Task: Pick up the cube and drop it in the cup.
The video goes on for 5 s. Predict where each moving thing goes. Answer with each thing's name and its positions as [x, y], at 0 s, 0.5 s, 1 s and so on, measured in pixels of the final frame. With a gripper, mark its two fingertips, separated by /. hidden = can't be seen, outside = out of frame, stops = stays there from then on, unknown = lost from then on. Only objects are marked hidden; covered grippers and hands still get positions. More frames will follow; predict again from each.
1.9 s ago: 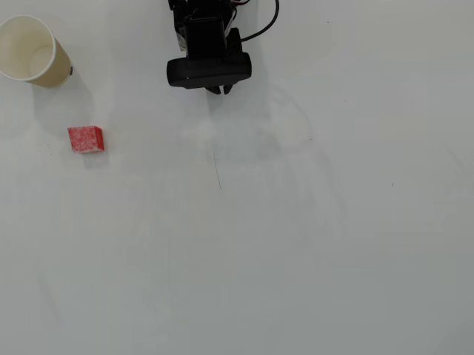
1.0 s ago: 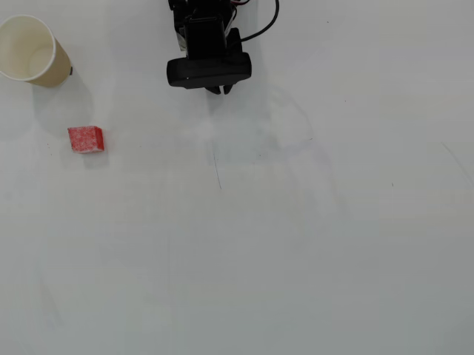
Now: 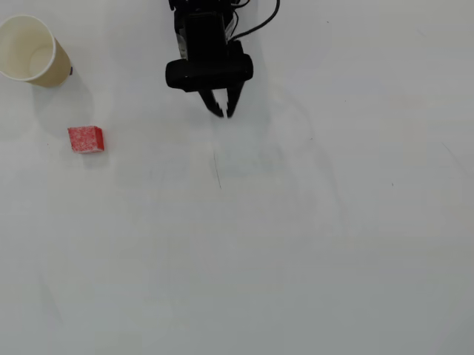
gripper: [226, 118]/[226, 118] [220, 149]/[220, 149] [150, 139]/[150, 139] [120, 120]/[120, 120] [109, 107]/[109, 107] [112, 106]/[112, 106] [112, 111]/[78, 87] [123, 110]/[89, 88] [110, 124]/[75, 102] [89, 131]/[56, 106] [80, 139]/[47, 114]

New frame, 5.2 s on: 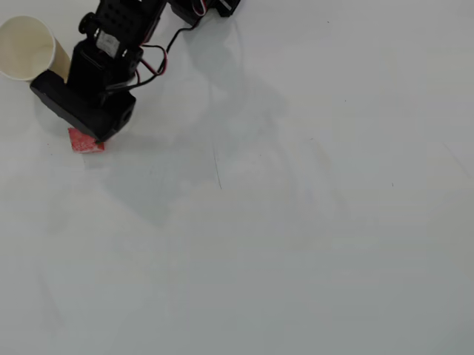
red cube: [86, 139] [86, 139] [85, 139] [84, 139] [83, 139] [83, 138] [82, 141] [81, 145] [80, 149] stops
gripper: [92, 148]/[58, 126] [108, 158]/[72, 139] [97, 158]/[60, 136] [90, 148]/[51, 121] [103, 153]/[63, 130] [108, 149]/[70, 126] [97, 154]/[58, 130] [94, 153]/[68, 136] [92, 151]/[84, 146] [92, 151]/[56, 126] [87, 168]/[48, 144]

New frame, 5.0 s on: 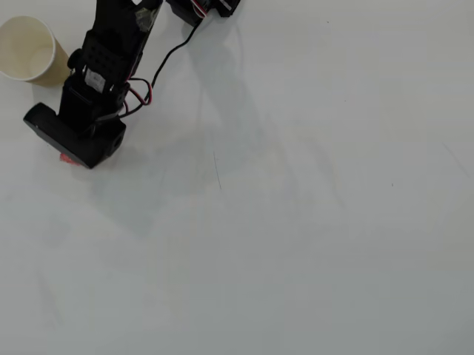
red cube: [78, 152] [78, 152] [79, 153] [80, 154] [78, 154] [65, 154] [41, 131] [30, 98] [21, 67] [25, 50] [36, 45]
gripper: [87, 168]/[48, 144] [91, 172]/[51, 148] [91, 173]/[64, 157] [86, 167]/[71, 157] [88, 165]/[73, 155] [68, 173]/[51, 162] [34, 154]/[15, 140] [32, 115]/[15, 99] [14, 75]/outside [21, 63]/[8, 44] [36, 57]/[24, 39]

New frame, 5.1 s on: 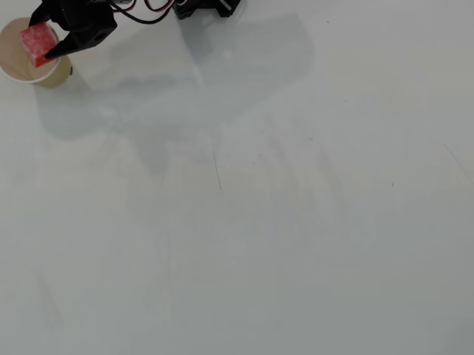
red cube: [39, 44] [40, 47] [41, 49] [34, 51] [23, 50] [22, 43] [26, 39] [31, 37] [33, 37] [32, 38] [34, 43]
gripper: [38, 58]/[26, 40] [40, 59]/[28, 41] [45, 63]/[32, 46] [40, 67]/[27, 50] [15, 68]/[2, 50] [20, 58]/[7, 40] [27, 53]/[15, 35] [29, 50]/[18, 32] [31, 50]/[20, 32] [31, 54]/[16, 32] [32, 53]/[2, 8]

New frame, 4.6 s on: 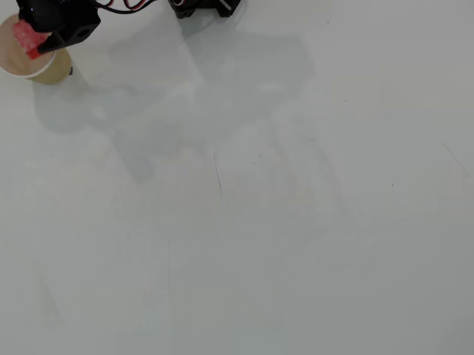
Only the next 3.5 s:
red cube: [32, 38] [34, 45] [36, 51] stops
gripper: [30, 53]/[14, 27] [32, 53]/[1, 7] [26, 63]/[9, 39] [34, 89]/[34, 89] [116, 128]/[116, 128] [183, 131]/[183, 131] [212, 114]/[212, 114] [219, 99]/[218, 99]

